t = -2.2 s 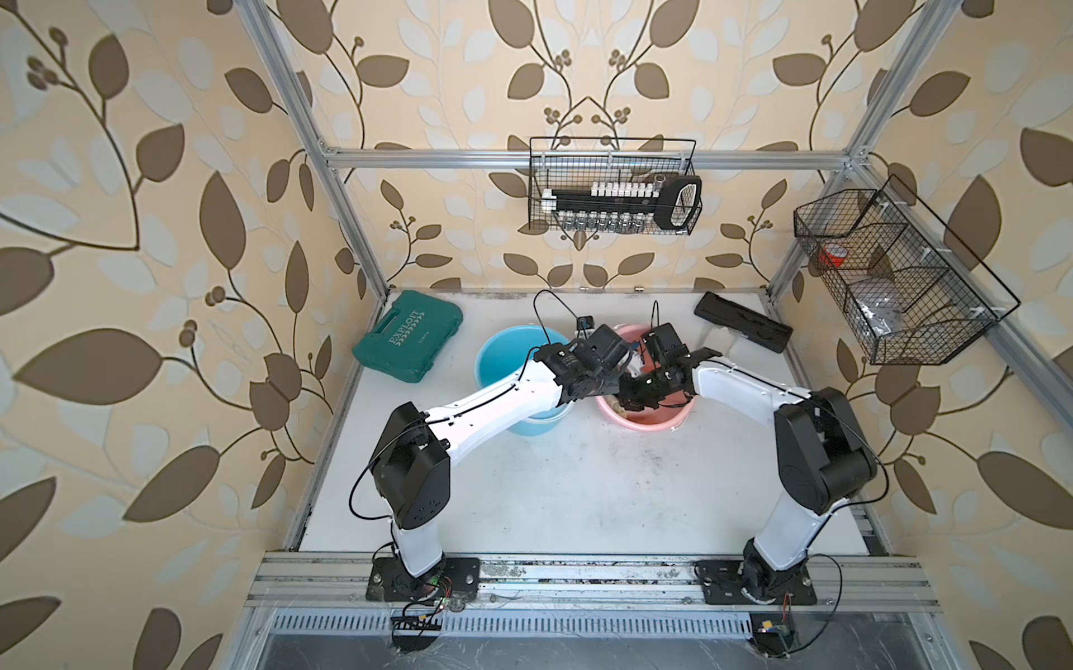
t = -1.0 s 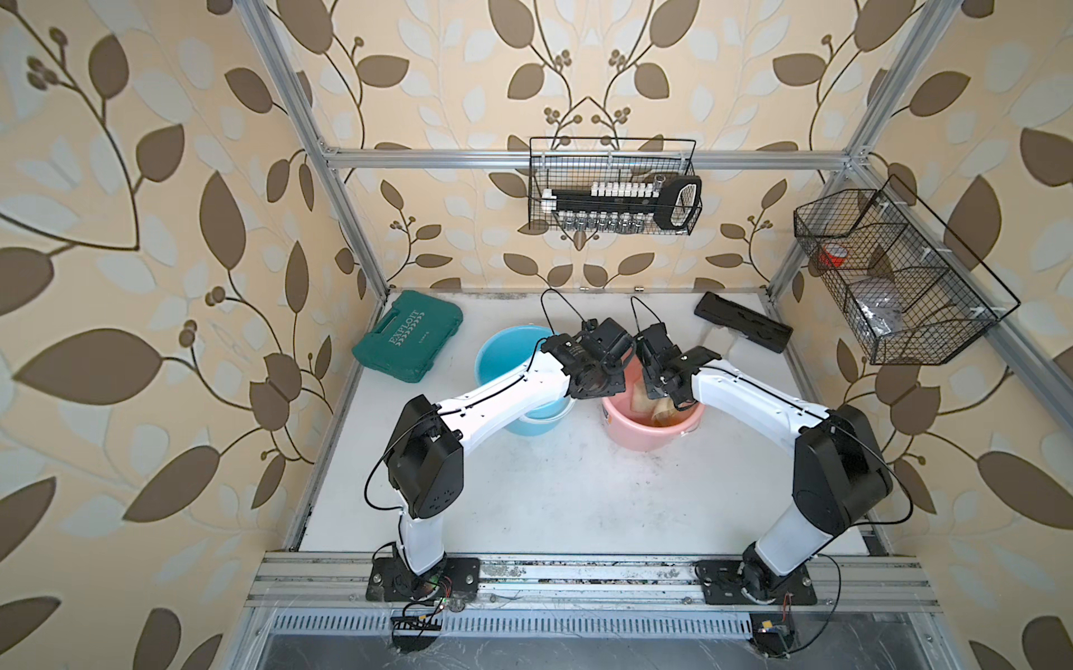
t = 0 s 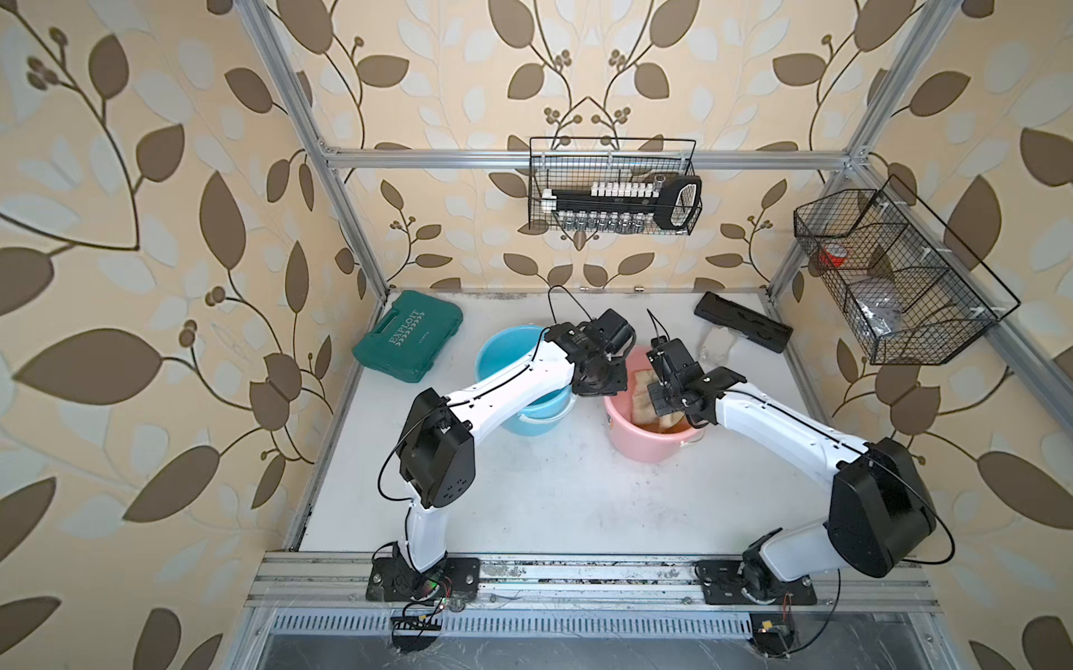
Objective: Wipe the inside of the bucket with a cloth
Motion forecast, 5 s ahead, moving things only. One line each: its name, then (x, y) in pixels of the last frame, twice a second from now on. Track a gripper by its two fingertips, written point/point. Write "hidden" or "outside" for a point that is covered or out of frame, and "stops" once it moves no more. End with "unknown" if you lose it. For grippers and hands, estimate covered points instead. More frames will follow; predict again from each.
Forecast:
pink bucket: (655, 407) (654, 404) (649, 393) (649, 385) (645, 385) (648, 391) (646, 392) (644, 389) (648, 378) stops
cream cloth: (657, 402) (655, 400) (649, 399) (648, 395) (634, 393) (634, 392) (654, 400) (651, 403) (653, 398) (635, 394) (627, 394)
robot's left gripper: (605, 386)/(611, 386) (604, 382)/(609, 382) (601, 376)/(606, 375) (605, 371)/(610, 370) (598, 373)/(603, 372) (597, 378)/(602, 378) (597, 373)/(602, 373) (599, 374)/(604, 374) (600, 370)/(605, 369) (595, 369)/(600, 369) (589, 369)/(594, 368)
robot's right gripper: (668, 392)/(670, 392) (670, 391)/(671, 390) (665, 400)/(667, 400) (660, 407)/(661, 406) (633, 415)/(635, 415) (641, 387)/(643, 387) (669, 393)/(670, 392) (667, 393)/(669, 393) (657, 403)/(659, 403) (627, 408)/(629, 408) (602, 402)/(604, 403)

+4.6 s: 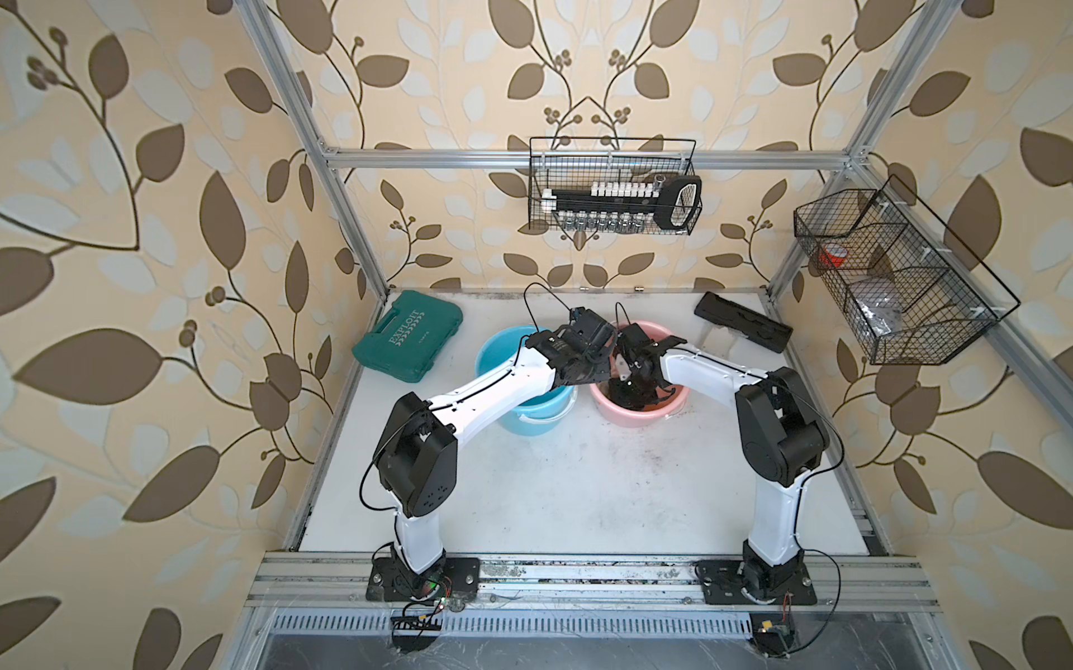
cream cloth: (630, 394) (627, 394) (623, 394) (629, 393) (636, 399) (619, 396) (634, 401) (657, 387) (654, 370) (642, 362) (661, 363)
robot's left gripper: (592, 370)/(598, 370) (589, 368)/(594, 368) (585, 367)/(590, 367) (591, 369)/(596, 369) (590, 369)/(595, 370) (586, 370)/(592, 370) (587, 363)/(592, 364) (587, 356)/(592, 357) (593, 359)/(598, 360) (600, 359)/(605, 360) (598, 348)/(603, 349)
robot's right gripper: (617, 409)/(619, 409) (601, 397)/(603, 397) (599, 393)/(601, 393) (632, 403)/(633, 403) (649, 404)/(651, 404) (605, 400)/(606, 401) (629, 411)/(631, 411) (675, 388)/(676, 387) (649, 344)/(650, 343) (643, 351)/(645, 351) (675, 356)/(677, 356)

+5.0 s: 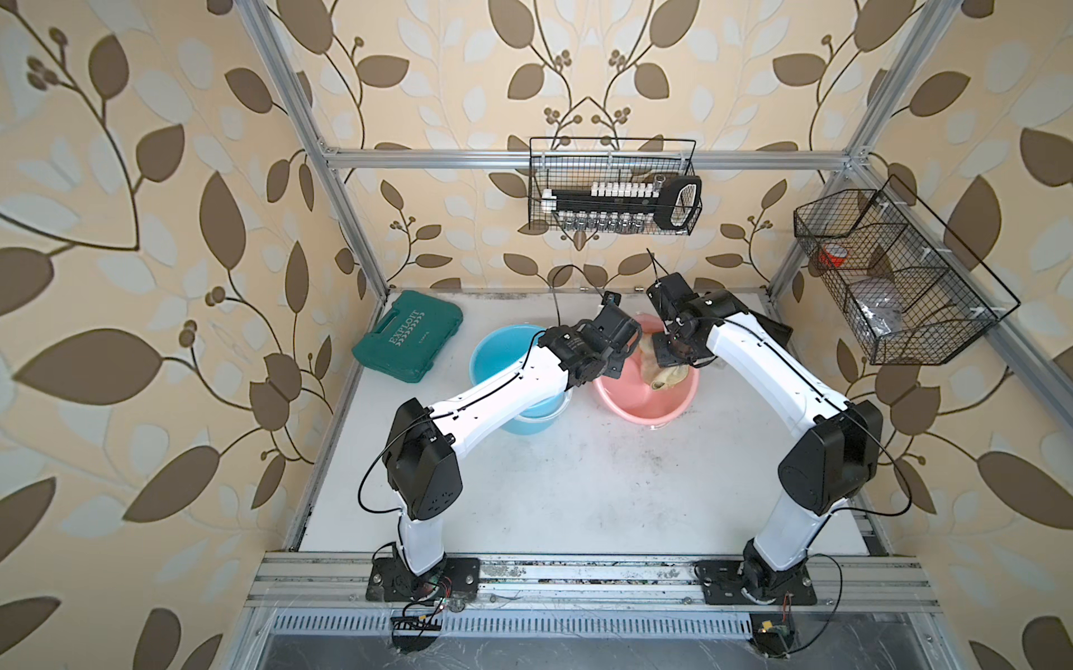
pink bucket: (647, 370) (644, 370) (641, 370) (639, 362) (634, 345) (640, 351) stops
cream cloth: (661, 363) (649, 387) (676, 395) (756, 395) (725, 372) (712, 364) (712, 360) (692, 341) (641, 330) (581, 334) (575, 339)
robot's left gripper: (598, 348)/(603, 349) (595, 345)/(600, 347) (595, 344)/(600, 346) (594, 337)/(600, 338) (591, 329)/(596, 329) (597, 335)/(602, 335) (600, 341)/(608, 341) (587, 336)/(618, 334) (485, 293)/(528, 278) (441, 363)/(481, 345) (461, 374)/(487, 363)
robot's right gripper: (675, 356)/(677, 356) (656, 400)/(658, 399) (698, 400)/(700, 400) (764, 387)/(766, 387) (742, 371)/(744, 371) (723, 363)/(725, 363) (721, 358)/(722, 359) (719, 341)/(720, 342) (653, 323)/(655, 323) (590, 330)/(591, 330) (585, 333)/(586, 333)

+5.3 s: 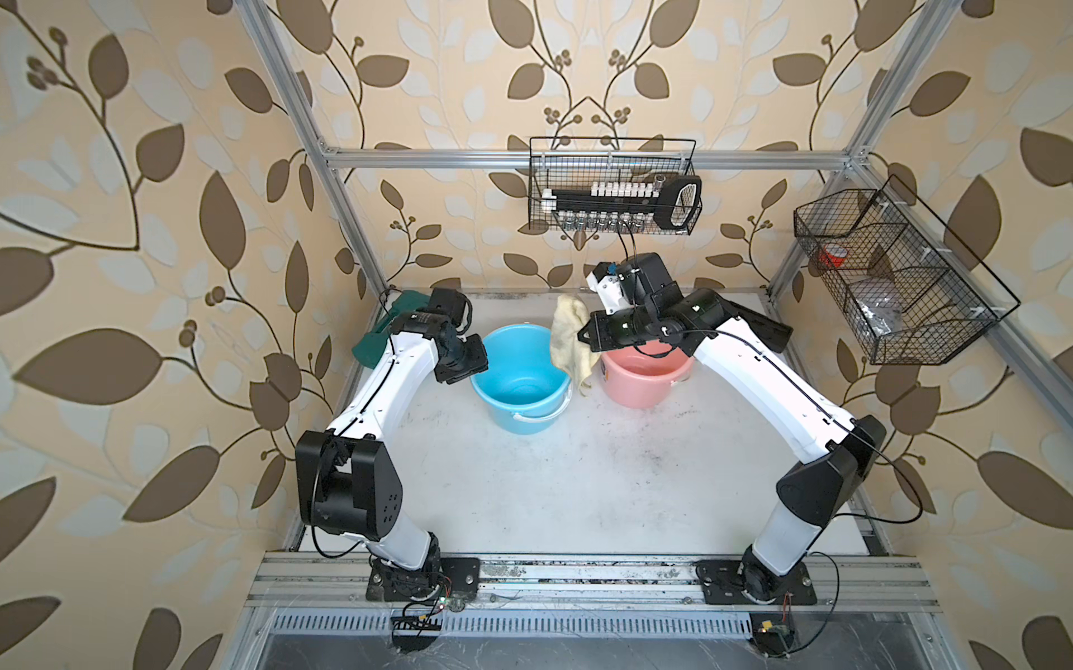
blue bucket: (521, 379) (521, 374) (533, 375) (547, 377) (541, 377) (541, 377) (543, 371) (543, 373) (543, 381) stops
cream cloth: (572, 342) (572, 342) (557, 348) (540, 355) (551, 382) (554, 386) (552, 387) (547, 397) stops
robot's left gripper: (468, 374)/(485, 367) (475, 374)/(480, 373) (481, 371)/(485, 370) (501, 370)/(505, 369) (495, 372)/(499, 371) (495, 375)/(499, 375) (496, 373)/(500, 372) (499, 378)/(503, 377) (494, 385)/(498, 384) stops
robot's right gripper: (581, 336)/(582, 336) (580, 336)/(582, 336) (571, 333)/(572, 332) (548, 354)/(550, 353) (561, 381)/(562, 380) (560, 386)/(562, 385) (556, 381)/(558, 380) (553, 397)/(554, 396) (522, 421)/(523, 420) (531, 415)/(532, 415) (555, 402)/(556, 401)

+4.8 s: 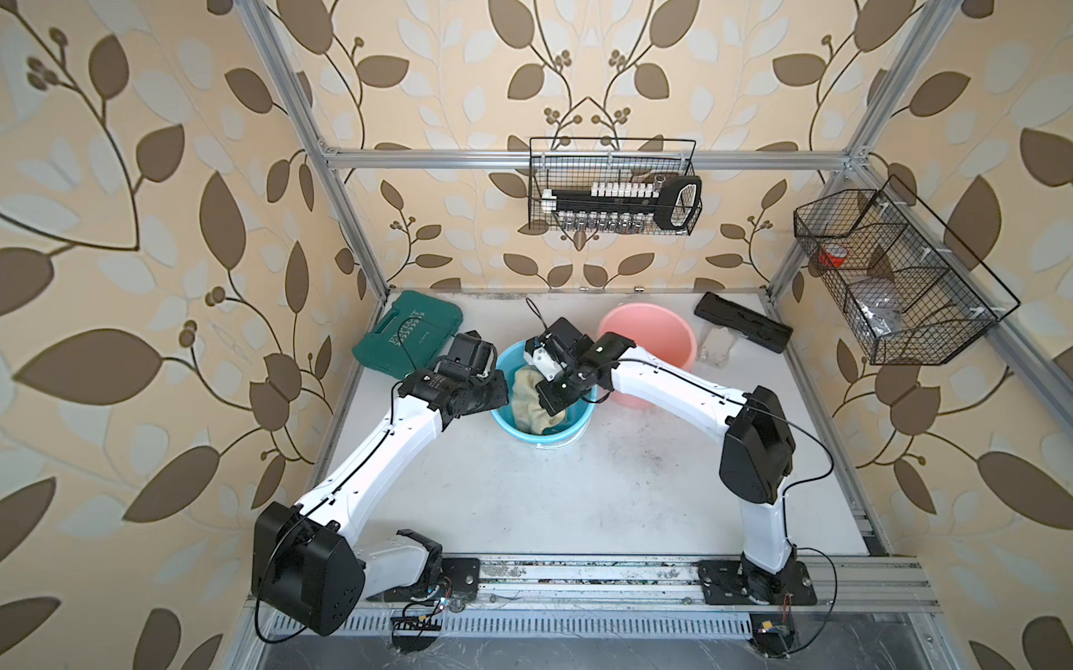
blue bucket: (542, 392) (540, 386) (541, 382) (541, 379) (540, 378) (543, 376) (549, 374) (555, 367) (557, 365) (554, 376) (547, 368)
cream cloth: (536, 400) (546, 403) (539, 403) (525, 397) (516, 390) (517, 389) (528, 385) (558, 360) (558, 387) (542, 397) (553, 389)
robot's right gripper: (543, 404)/(544, 403) (560, 393)/(561, 391) (559, 394)/(560, 393) (541, 393)/(542, 392) (511, 402)/(512, 402) (521, 397)/(523, 396) (541, 377)/(543, 377) (571, 369)/(572, 369) (573, 382)/(574, 381) (550, 415)/(552, 415) (562, 370)/(564, 369)

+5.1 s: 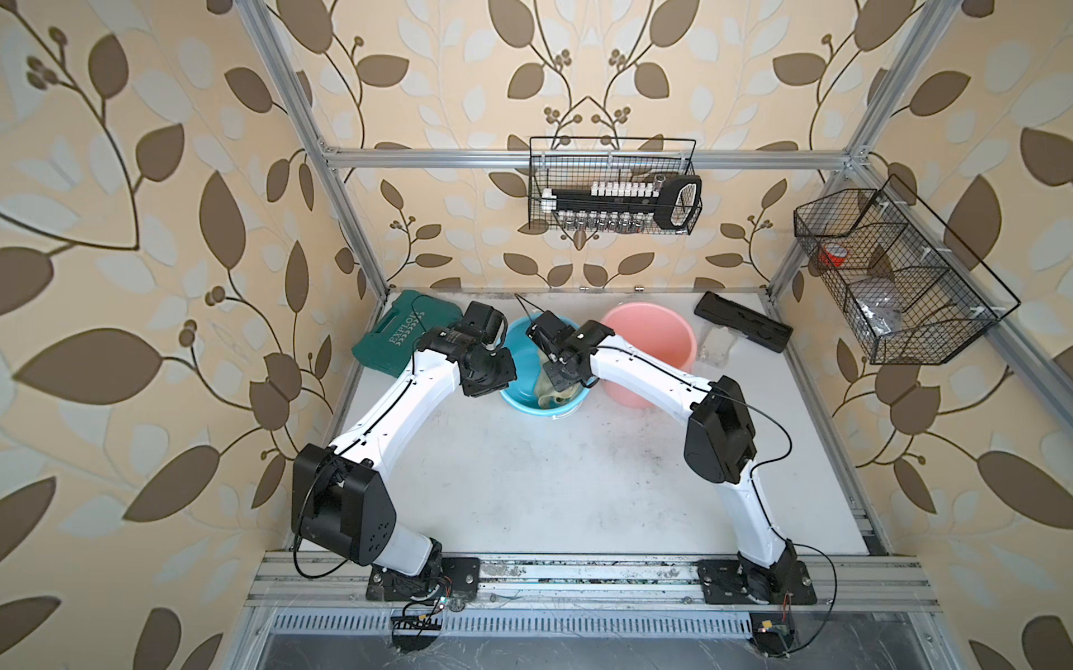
cream cloth: (557, 387) (553, 392) (548, 391) (536, 381) (525, 368) (533, 366) (545, 372) (543, 379) (534, 372) (535, 367) (525, 348)
robot's right gripper: (570, 372)/(571, 371) (570, 374)/(571, 373) (567, 374)/(569, 373) (545, 373)/(546, 373) (520, 378)/(521, 378) (542, 369)/(544, 369) (571, 362)/(573, 361) (553, 385)/(555, 385) (523, 381)/(525, 382) (532, 374)/(533, 374) (515, 361)/(516, 362)

